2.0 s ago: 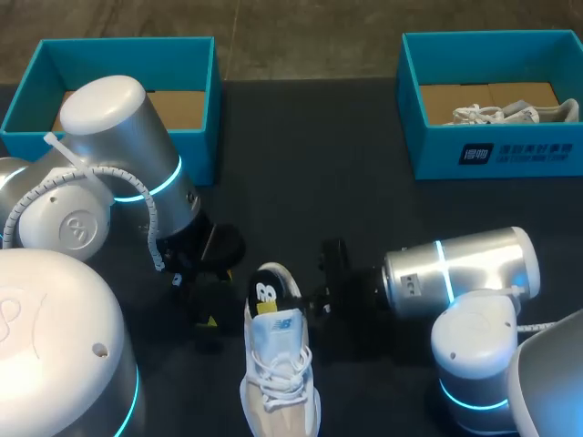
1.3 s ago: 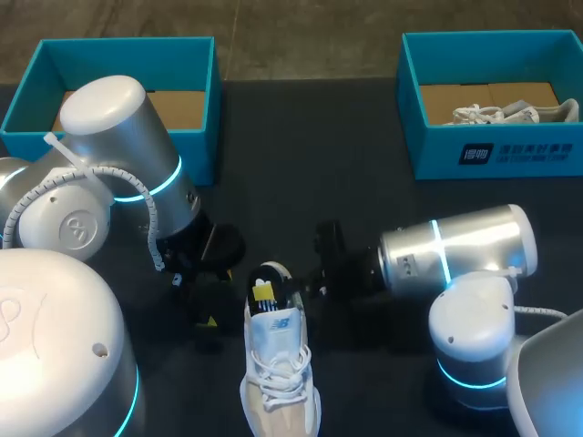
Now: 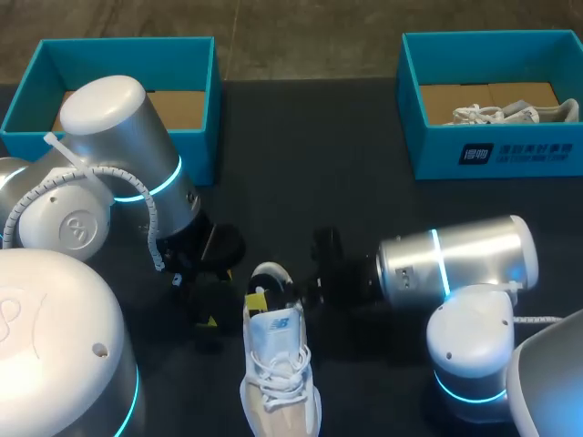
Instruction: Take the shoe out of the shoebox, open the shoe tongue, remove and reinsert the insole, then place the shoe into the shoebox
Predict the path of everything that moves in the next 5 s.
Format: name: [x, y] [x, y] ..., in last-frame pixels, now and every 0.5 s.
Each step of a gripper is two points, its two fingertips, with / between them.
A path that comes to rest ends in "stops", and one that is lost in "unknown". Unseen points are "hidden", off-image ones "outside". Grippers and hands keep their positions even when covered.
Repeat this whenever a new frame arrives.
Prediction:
robot's left gripper: [224, 282]/[211, 323] [224, 282]/[211, 323] [224, 282]/[211, 323] [224, 282]/[211, 323] [224, 282]/[211, 323] [224, 282]/[211, 323] [224, 281]/[211, 323] [200, 261]/[180, 303] [163, 244]/[133, 285] [147, 224]/[116, 265] [131, 210]/[107, 250]
robot's right gripper: [247, 304]/[254, 298] [245, 296]/[256, 287] [251, 294]/[265, 283] [256, 288]/[271, 275] [263, 273]/[279, 263] [278, 283]/[307, 270] [292, 276]/[325, 265] [276, 269]/[312, 262] [277, 271]/[292, 269] [273, 279]/[273, 279] [261, 277]/[261, 277]

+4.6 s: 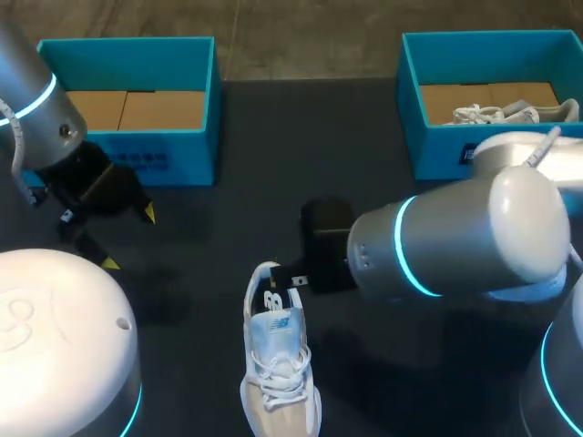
robot's left gripper: [147, 224]/[116, 265] [128, 204]/[107, 243] [125, 194]/[104, 232] stops
robot's right gripper: [272, 280]/[272, 280] [257, 280]/[257, 280] [255, 287]/[255, 287] [268, 286]/[268, 286] [275, 289]/[275, 289] [270, 295]/[270, 295] [275, 292]/[275, 292] [282, 294]/[282, 294] [278, 294]/[278, 294] [285, 296]/[285, 296] [282, 307]/[282, 307]

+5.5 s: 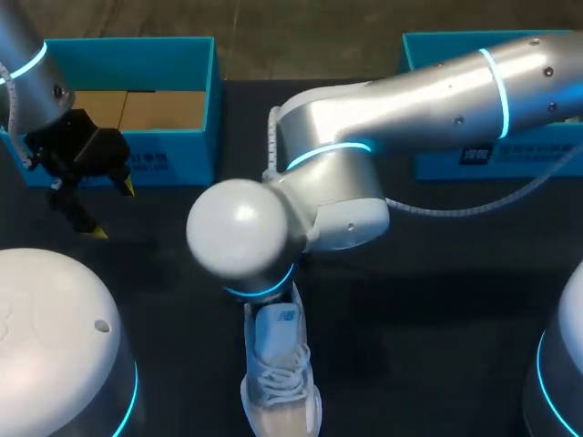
robot's right gripper: [273, 291]/[273, 291] [272, 298]/[272, 298] [278, 300]/[278, 300] [285, 302]/[285, 302] [263, 315]/[298, 310] [258, 323]/[301, 316] [250, 332]/[304, 322] [248, 341]/[301, 331] [243, 345]/[297, 333] [238, 355]/[294, 338] [255, 366]/[281, 357]

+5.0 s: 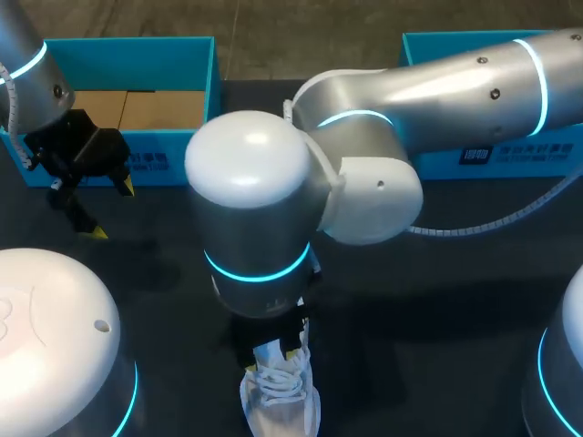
robot's right gripper: [255, 366]/[281, 357] [265, 353]/[282, 347] [270, 342]/[279, 339] [268, 346]/[280, 341] [270, 335]/[281, 331] [267, 324]/[287, 317] [241, 311]/[291, 284] [249, 318]/[283, 273] [262, 296]/[271, 246] [267, 289]/[270, 243] [275, 291]/[276, 247]

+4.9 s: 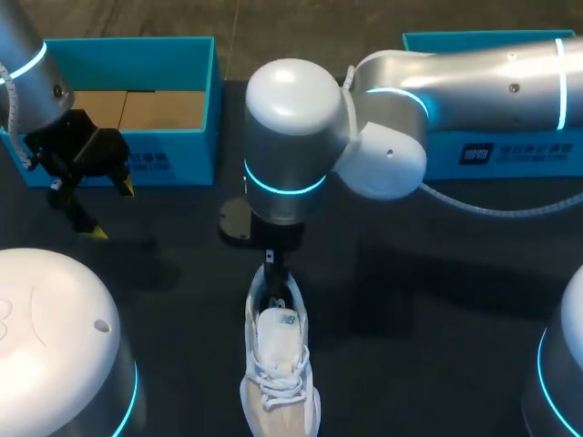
white sneaker: [280, 356] [280, 356] [279, 355] [277, 348] [278, 334] [290, 310] [303, 286] [329, 243] [365, 187] [397, 147] [425, 113]
black insole with white logo: [278, 358] [278, 358] [278, 357] [277, 349] [278, 336] [290, 312] [303, 288] [329, 246] [365, 190] [396, 150] [424, 118]
robot's right gripper: [273, 291]/[275, 247] [275, 293]/[275, 251] [273, 295]/[274, 262] [271, 285]/[272, 278] [283, 251]/[283, 243] [295, 204]/[294, 196] [299, 204]/[299, 196] [326, 153]/[325, 145] [365, 99]/[363, 91] [367, 95]/[365, 87] [406, 43]/[404, 36]

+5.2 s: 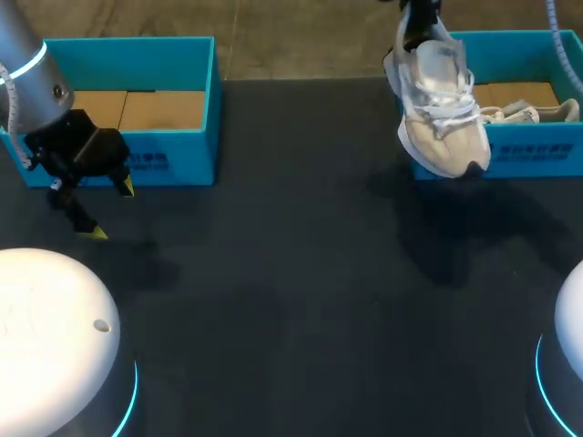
white sneaker: [436, 99] [437, 99] [475, 69] [498, 47] [499, 38] [499, 29] [499, 17] [501, 13] [505, 18] [507, 17] [509, 15]
robot's left gripper: [127, 197]/[104, 236] [127, 197]/[104, 236] [125, 195]/[103, 234] [87, 165]/[85, 200] [56, 148]/[75, 179] [33, 146]/[73, 164] [1, 130]/[49, 134] outside/[39, 129] outside/[39, 124] outside/[38, 120] outside/[34, 119]
robot's right gripper: [411, 37]/[409, 30] [411, 37]/[409, 31] [448, 2]/outside outside outside outside outside outside [561, 5]/[568, 2] [564, 8]/[571, 5] [581, 12]/outside

